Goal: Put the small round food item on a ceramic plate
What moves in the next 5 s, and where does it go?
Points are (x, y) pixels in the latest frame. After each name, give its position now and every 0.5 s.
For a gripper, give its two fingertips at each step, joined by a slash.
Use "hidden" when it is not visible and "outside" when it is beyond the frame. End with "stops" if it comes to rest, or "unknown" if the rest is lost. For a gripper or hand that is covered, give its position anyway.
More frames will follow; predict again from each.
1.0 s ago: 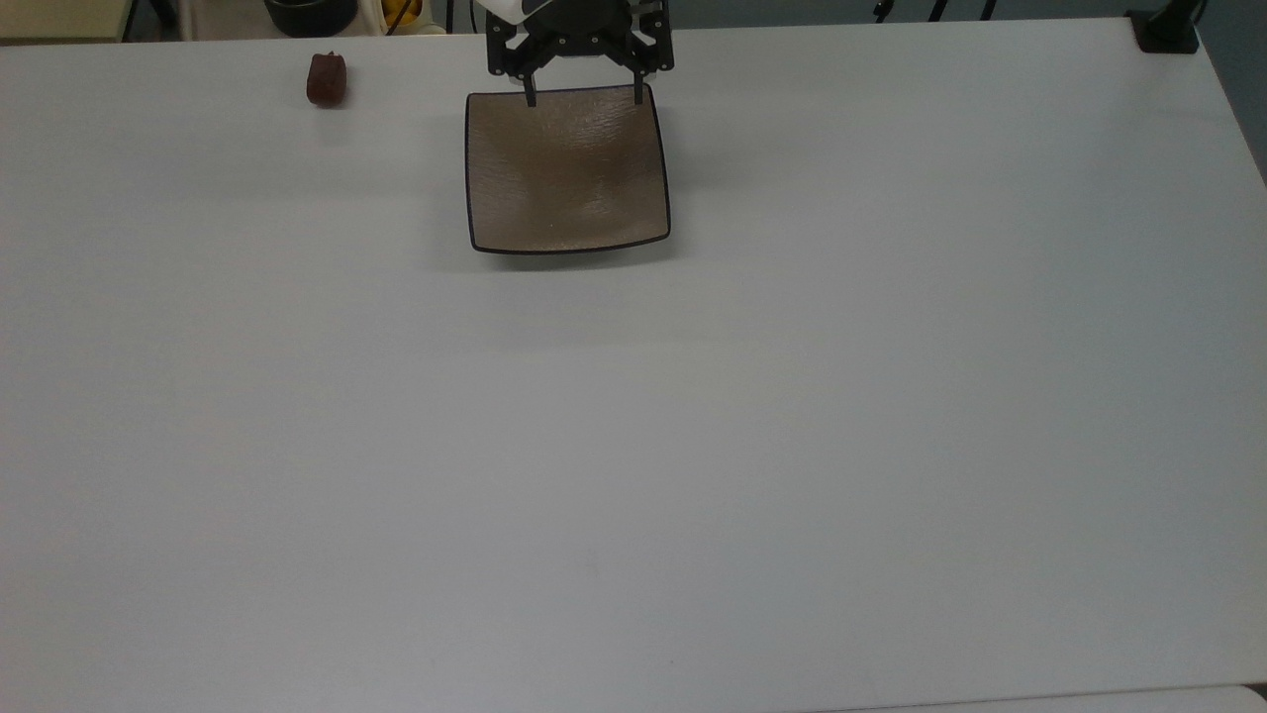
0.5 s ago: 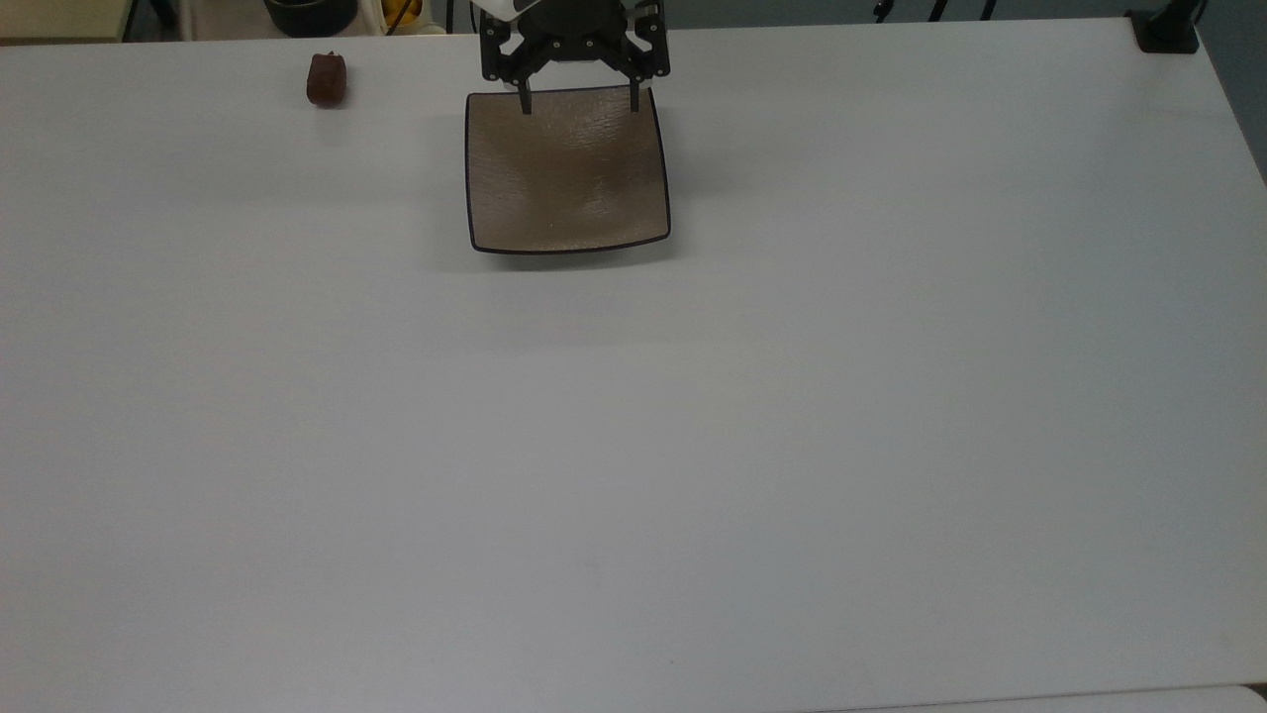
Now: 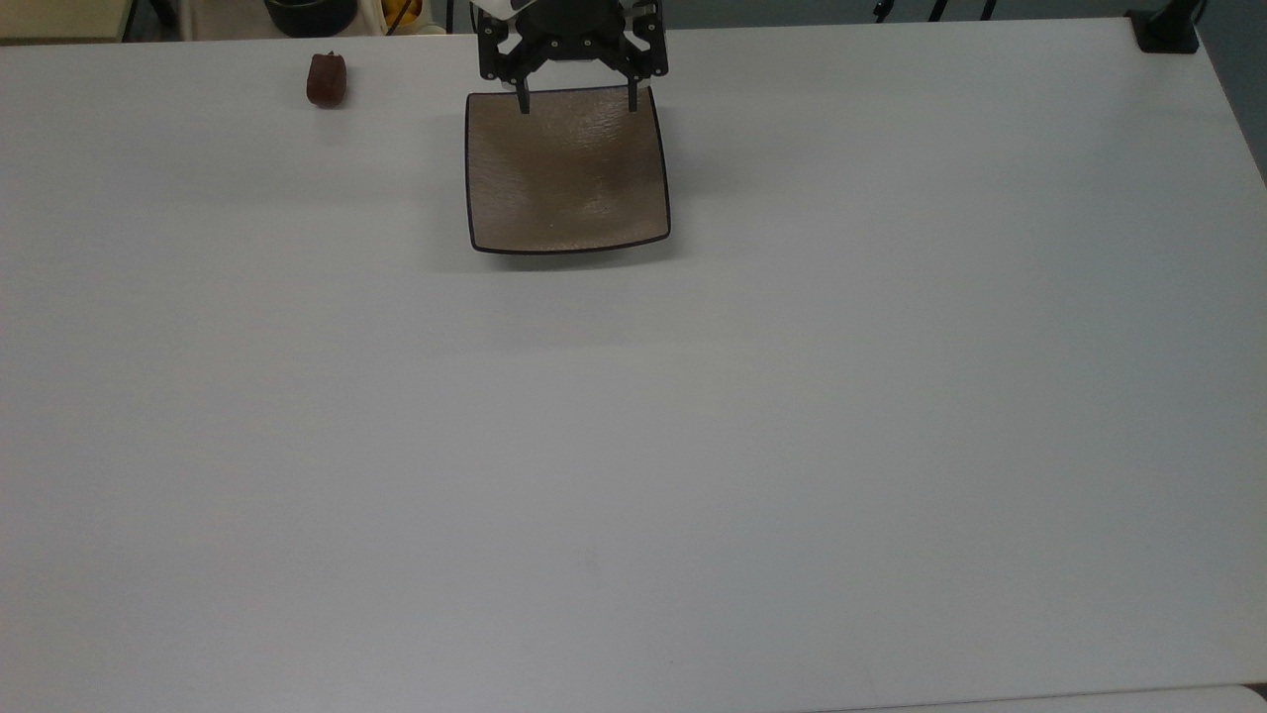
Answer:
small brown food item: (327, 79) (327, 79) (327, 79) (327, 79) (327, 79) (327, 79) (327, 79) (327, 79) (314, 81) (310, 70) (364, 96)
gripper: (530, 105)/(627, 103) (496, 81)/(596, 80) (410, 40)/(506, 48) (358, 59)/(445, 65) (316, 54)/(396, 57) (295, 62)/(374, 63) (291, 65)/(366, 62) (286, 75)/(354, 73) (308, 79)/(327, 79) (301, 62)/(311, 62) (358, 93)/(370, 94)

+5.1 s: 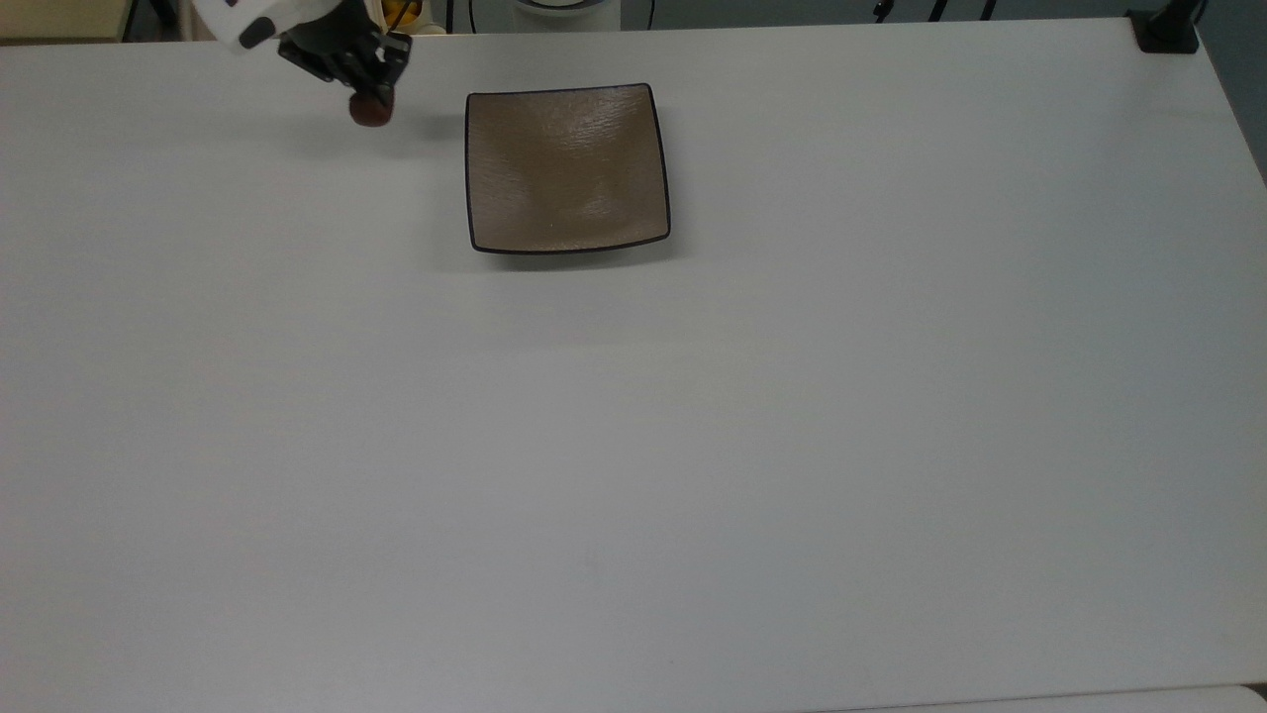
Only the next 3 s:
small brown food item: (372, 101) (480, 133) (545, 164) (558, 170) stops
gripper: (371, 97)/(382, 98) (481, 130)/(494, 131) (501, 136)/(569, 142) (486, 120)/(571, 126) (514, 93)/(612, 93) (599, 98)/(696, 101) (590, 121)/(686, 125)

